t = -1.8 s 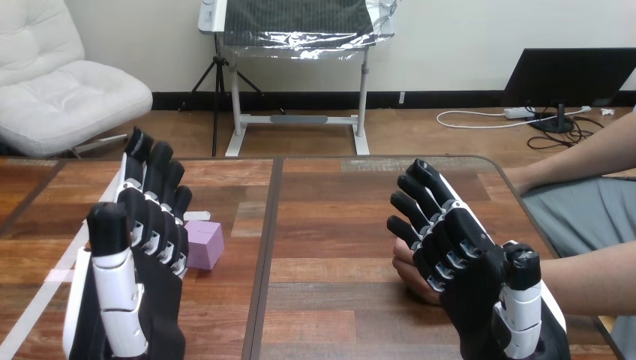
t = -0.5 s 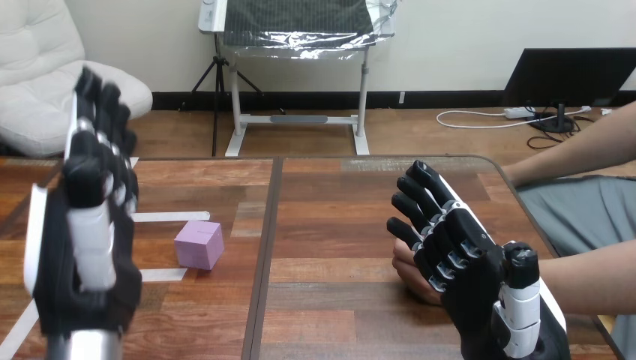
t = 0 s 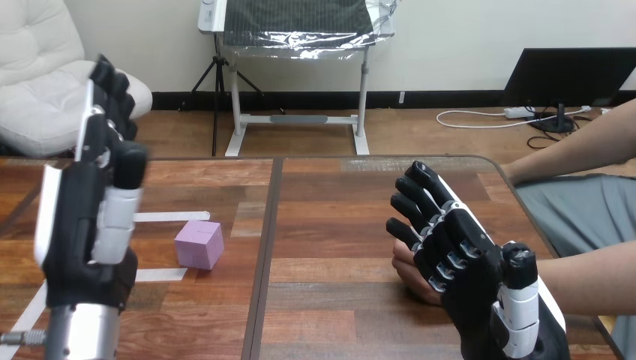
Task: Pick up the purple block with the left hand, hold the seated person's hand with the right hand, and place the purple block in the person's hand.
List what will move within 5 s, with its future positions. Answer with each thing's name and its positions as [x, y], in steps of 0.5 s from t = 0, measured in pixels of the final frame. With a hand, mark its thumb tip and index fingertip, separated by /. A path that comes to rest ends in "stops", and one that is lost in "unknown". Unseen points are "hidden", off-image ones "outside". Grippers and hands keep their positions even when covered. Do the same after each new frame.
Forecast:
left robot hand: [133, 148]/[101, 57] [177, 151]/[118, 76] [198, 152]/[127, 85] [220, 155]/[149, 97] [245, 171]/[179, 117] [261, 190]/[201, 141] [266, 208]/[209, 162] [266, 222]/[210, 175] [262, 229]/[205, 180] [257, 236]/[200, 185] [257, 237]/[200, 185]
right robot hand: [520, 255]/[415, 165] [520, 255]/[413, 165] [521, 254]/[413, 165] [520, 253]/[411, 164] [521, 250]/[410, 161] [522, 247]/[411, 158] [523, 247]/[410, 157] stops

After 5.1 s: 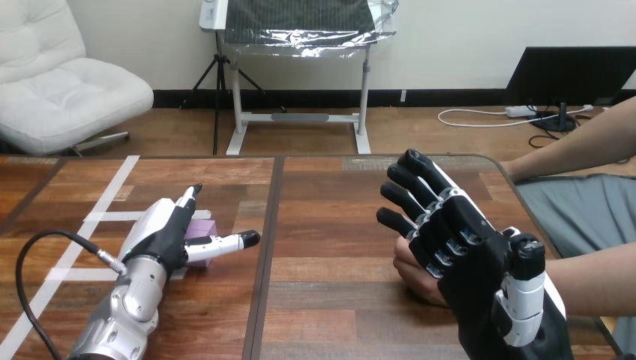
purple block: [200, 245] [200, 245] [196, 244] [197, 244] [199, 244] [200, 244] [199, 245] [199, 248] [200, 249] [203, 244] [210, 232]
left robot hand: [257, 237]/[200, 185] [251, 237]/[194, 190] [236, 242]/[186, 199] [232, 250]/[193, 206] [231, 259]/[204, 213] [230, 266]/[212, 219] [228, 264]/[211, 219] [225, 259]/[208, 219] [230, 248]/[211, 219] [236, 236]/[215, 213] [242, 223]/[222, 199]

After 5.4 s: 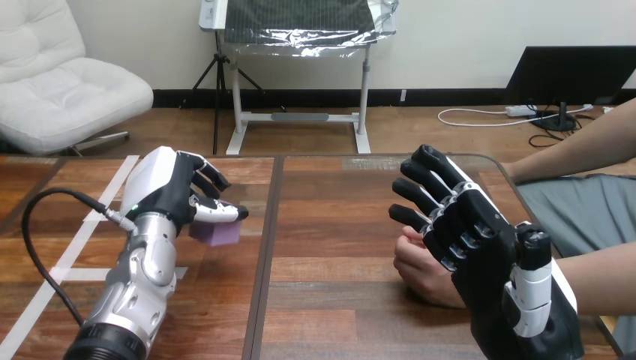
purple block: [216, 223] [219, 222] [220, 224] [223, 215] [226, 207] [225, 201] [221, 195] [216, 188] stops
left robot hand: [246, 212]/[228, 187] [249, 211]/[232, 185] [250, 211]/[233, 186] [253, 203]/[235, 176] [256, 195]/[237, 166] [256, 188]/[235, 158] [252, 180]/[228, 151] [249, 173]/[221, 144] [248, 169]/[219, 140] stops
right robot hand: [535, 235]/[422, 148] [530, 230]/[422, 148] [535, 217]/[445, 136] [503, 223]/[437, 144] [473, 232]/[435, 152] [462, 248]/[456, 161] [484, 256]/[486, 161] [506, 264]/[517, 160] [517, 278]/[523, 172] [522, 295]/[514, 191] [526, 313]/[506, 211]

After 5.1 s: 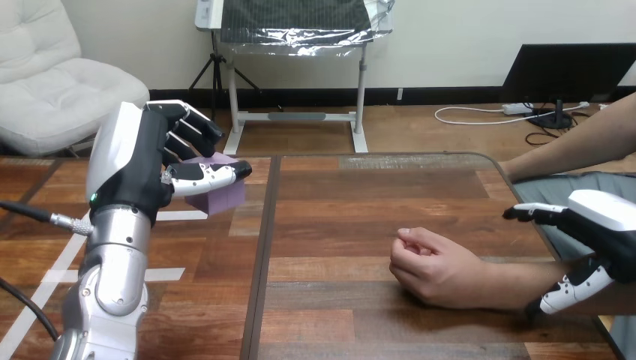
right robot hand: [527, 316]/[504, 215] [526, 322]/[501, 222] [526, 325]/[501, 227] [522, 326]/[498, 232] [518, 328]/[493, 238] [512, 330]/[487, 244] [502, 333]/[479, 247] [493, 336]/[471, 250] [493, 336]/[474, 252] [493, 336]/[478, 255] [493, 336]/[481, 258]

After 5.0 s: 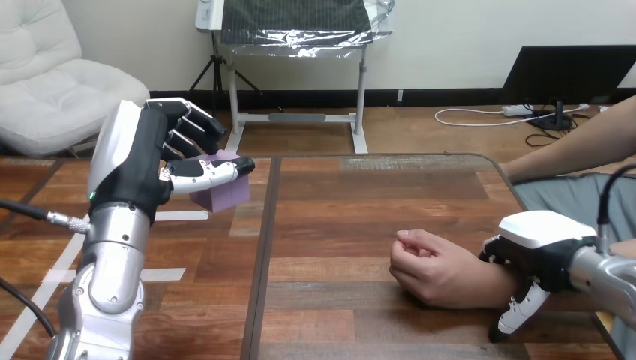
purple block: [219, 181] [221, 182] [221, 182] [221, 181] [221, 181] [229, 183] [245, 191] [260, 198] [286, 200] [310, 194] [336, 187]
left robot hand: [252, 164]/[225, 132] [255, 164]/[227, 133] [255, 164]/[226, 132] [254, 163]/[226, 131] [253, 163]/[226, 131] [260, 165]/[233, 135] [273, 172]/[246, 146] [286, 179]/[261, 155] [311, 180]/[286, 158] [335, 174]/[310, 153] [361, 167]/[336, 146]
right robot hand: [493, 336]/[481, 258] [494, 336]/[483, 258] [494, 336]/[484, 257] [497, 336]/[482, 254] [504, 333]/[484, 252] [499, 325]/[485, 247] [493, 315]/[482, 237] [488, 303]/[479, 226] [478, 296]/[469, 218] [467, 292]/[460, 216] [453, 289]/[446, 214]
person's hand: [397, 234]/[403, 246] [396, 235]/[402, 247] [394, 237]/[400, 249] [390, 239]/[396, 250] [393, 236]/[392, 245] [398, 229]/[384, 243] [401, 217]/[373, 238] [401, 202]/[356, 241] [394, 186]/[340, 245] [386, 175]/[325, 245] [377, 169]/[312, 234]

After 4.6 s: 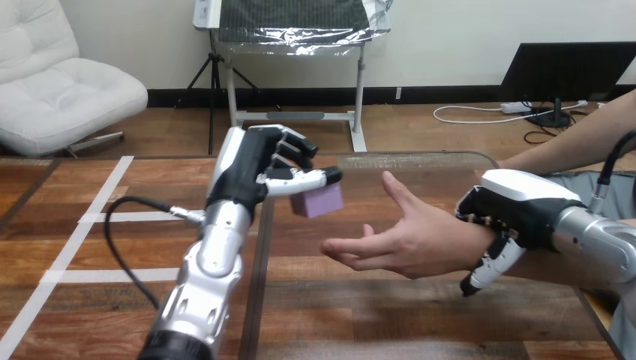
purple block: [315, 193] [342, 186] [360, 180] [369, 177] [371, 177] [372, 177] [373, 178] [373, 179] stops
left robot hand: [340, 173]/[315, 151] [366, 166]/[341, 144] [384, 159]/[359, 137] [392, 156]/[367, 134] [394, 156]/[369, 134] [395, 155]/[370, 134] [397, 151]/[368, 129] [398, 146]/[365, 123] [399, 140]/[361, 117] [378, 123]/[347, 105] [363, 111]/[337, 97]
right robot hand: [465, 291]/[458, 216] [450, 288]/[443, 214] [444, 286]/[438, 208] [441, 285]/[435, 206] [441, 285]/[435, 206] [441, 285]/[435, 206] [431, 280]/[431, 203] [417, 272]/[425, 200] [404, 265]/[419, 198] [400, 244]/[412, 184] [399, 230]/[407, 175]
person's hand: [385, 173]/[322, 245] [376, 168]/[309, 231] [385, 164]/[328, 195] [390, 163]/[336, 181] [393, 164]/[338, 181] [395, 166]/[340, 181] [396, 166]/[341, 182] [396, 167]/[341, 183] stops

